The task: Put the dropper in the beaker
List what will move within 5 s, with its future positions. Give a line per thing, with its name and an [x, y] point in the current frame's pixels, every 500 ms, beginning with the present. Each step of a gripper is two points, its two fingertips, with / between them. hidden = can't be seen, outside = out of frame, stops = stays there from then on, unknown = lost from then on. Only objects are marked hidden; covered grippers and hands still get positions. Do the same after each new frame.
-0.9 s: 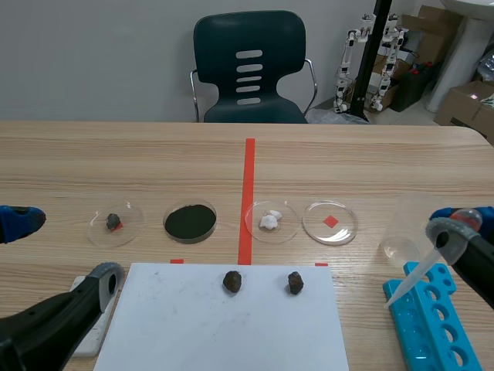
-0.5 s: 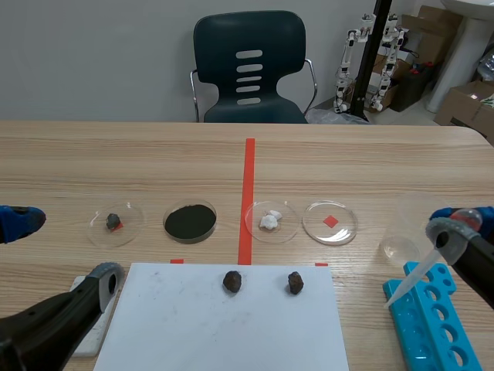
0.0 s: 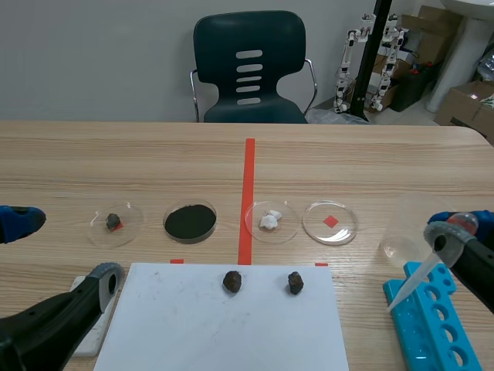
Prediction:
clear plastic dropper with red band: [432, 262] [427, 198] [458, 171] [461, 165] [437, 188] [423, 208] [415, 215] [409, 227] [400, 228] stops
robot's right gripper: [440, 225]/[442, 222] [430, 152]/[433, 149] [489, 106]/[491, 105] [488, 114]/[490, 113] [452, 167]/[454, 166] [442, 174]/[444, 173] [424, 186]/[432, 183] [404, 197]/[450, 177] [414, 190]/[480, 167] [430, 196]/outside [430, 196]/outside

